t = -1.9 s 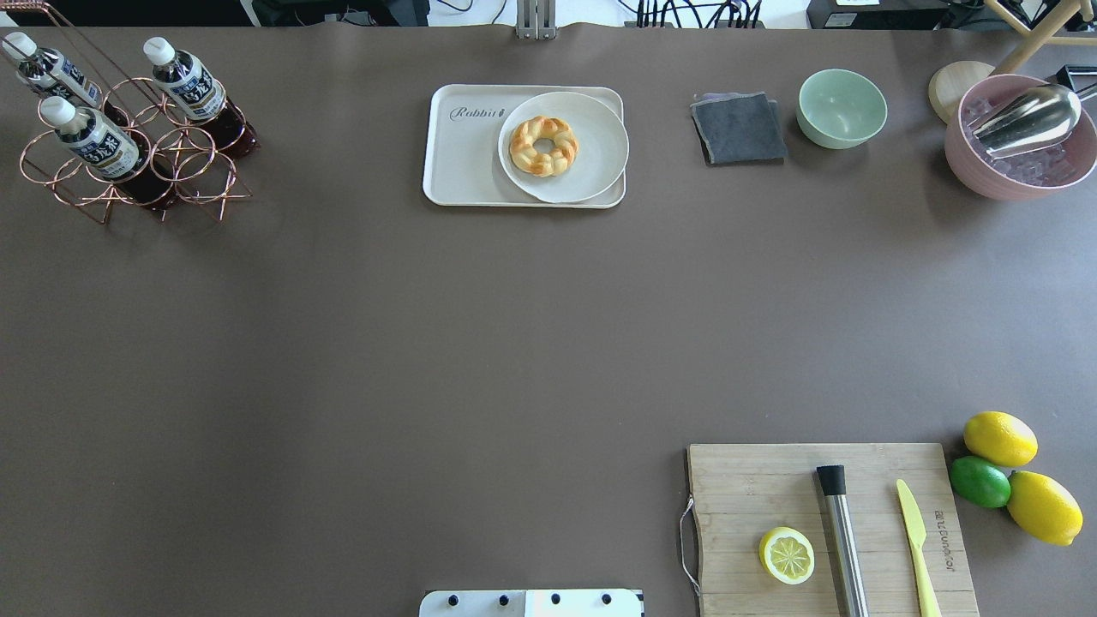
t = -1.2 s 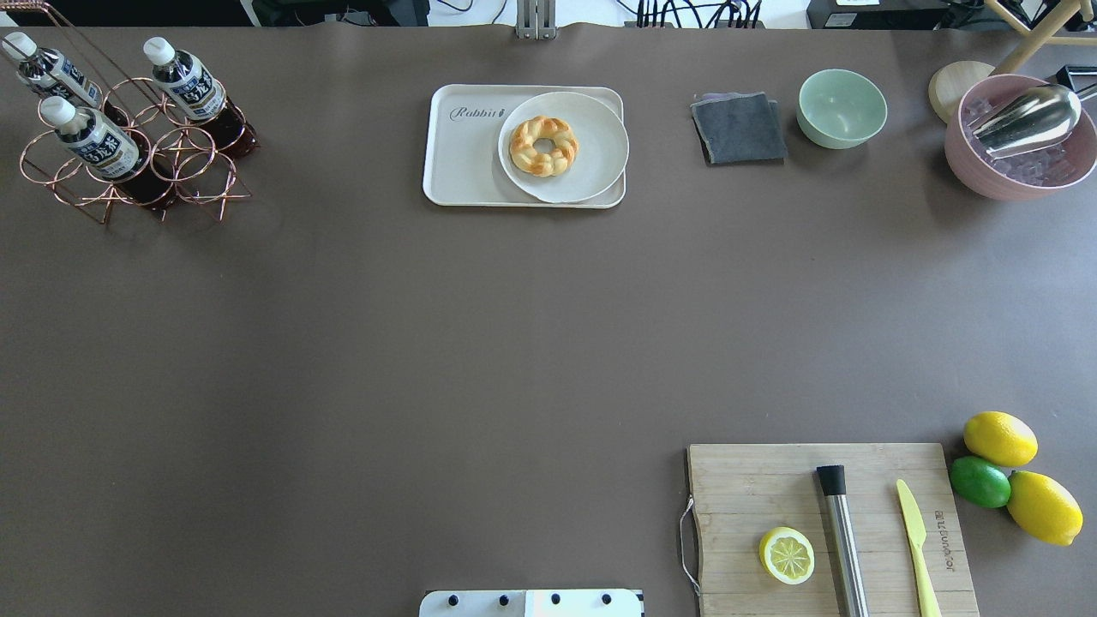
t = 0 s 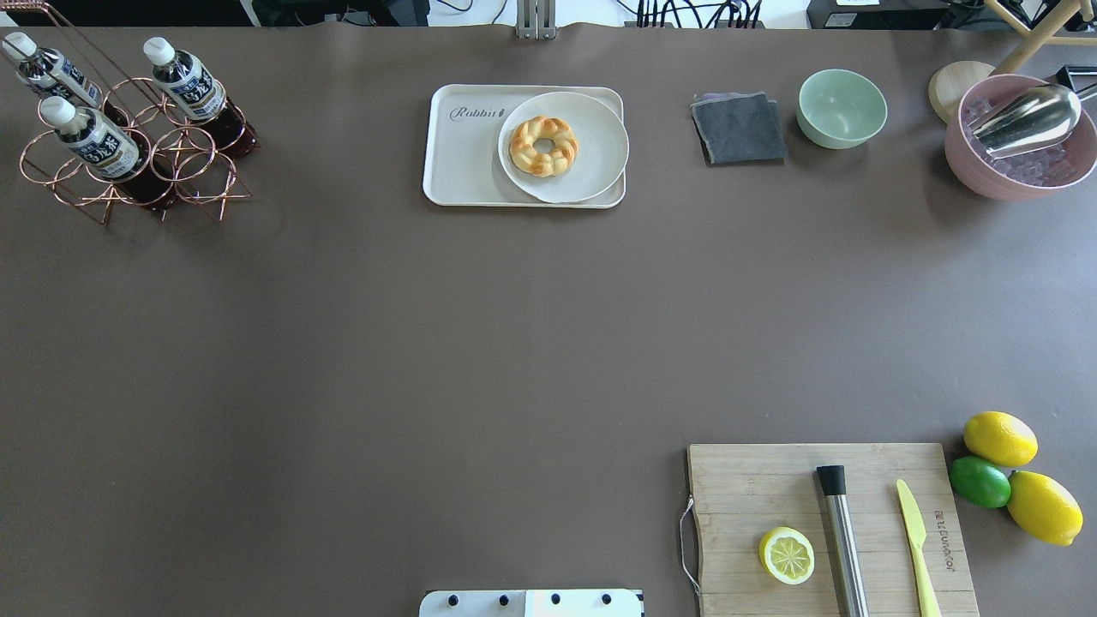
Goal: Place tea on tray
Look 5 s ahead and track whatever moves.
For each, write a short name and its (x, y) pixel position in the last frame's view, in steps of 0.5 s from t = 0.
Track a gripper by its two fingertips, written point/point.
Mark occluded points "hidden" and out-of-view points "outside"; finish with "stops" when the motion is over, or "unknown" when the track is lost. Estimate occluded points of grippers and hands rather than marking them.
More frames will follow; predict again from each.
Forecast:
dark tea bottle with white cap: (113, 156) (113, 156) (113, 156) (113, 156) (113, 156) (113, 156) (113, 156) (89, 125) (137, 146) (202, 180) (266, 214)
robot's left gripper: outside outside outside outside outside/(41, 108) (27, 102)/(85, 119) (64, 119)/(88, 125) (14, 64)/(40, 70) outside (37, 69)/(74, 71) (314, 209)/(348, 207)

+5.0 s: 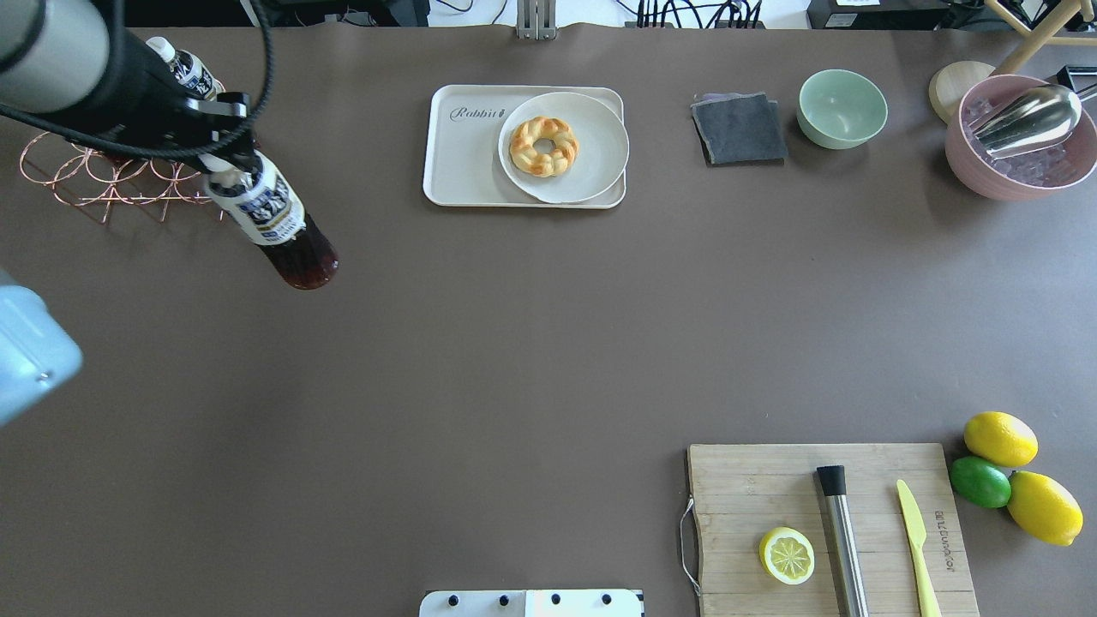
dark tea bottle with white cap: (272, 218) (504, 350) (533, 378) stops
robot's left gripper: (338, 221)/(372, 219) (483, 320)/(514, 318) (513, 349)/(543, 347) (489, 347)/(559, 342) (388, 292)/(472, 292) (195, 217)/(279, 235) (54, 155)/(136, 184) (12, 144)/(89, 175) stops
robot's right gripper: outside outside outside outside (1030, 242)/(1086, 223) (799, 267)/(868, 263) (593, 365)/(678, 369) (509, 421)/(591, 420) (491, 378)/(562, 377) (502, 370)/(558, 368) (514, 357)/(543, 356)

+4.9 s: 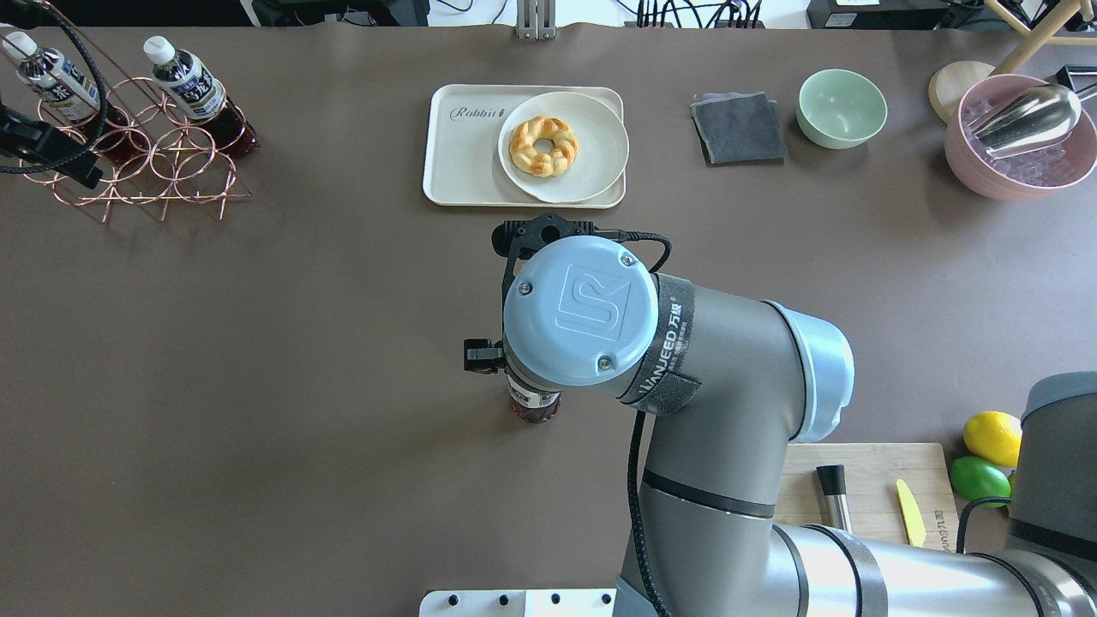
dark tea bottle with white cap: (535, 381) (514, 334) (500, 264) hidden hidden (470, 99) stops
robot's left gripper: (13, 150)/(89, 181) (15, 161)/(86, 191) (7, 174)/(76, 204) outside/(36, 212) outside/(30, 211) outside/(26, 201) outside outside outside outside outside
robot's right gripper: (515, 363)/(545, 362) (495, 301)/(525, 301) (463, 164)/(492, 166) (443, 82)/(469, 85) (448, 59)/(473, 62) (429, 20)/(497, 32) (573, 24)/(649, 33) (859, 113)/(933, 97) outside outside outside

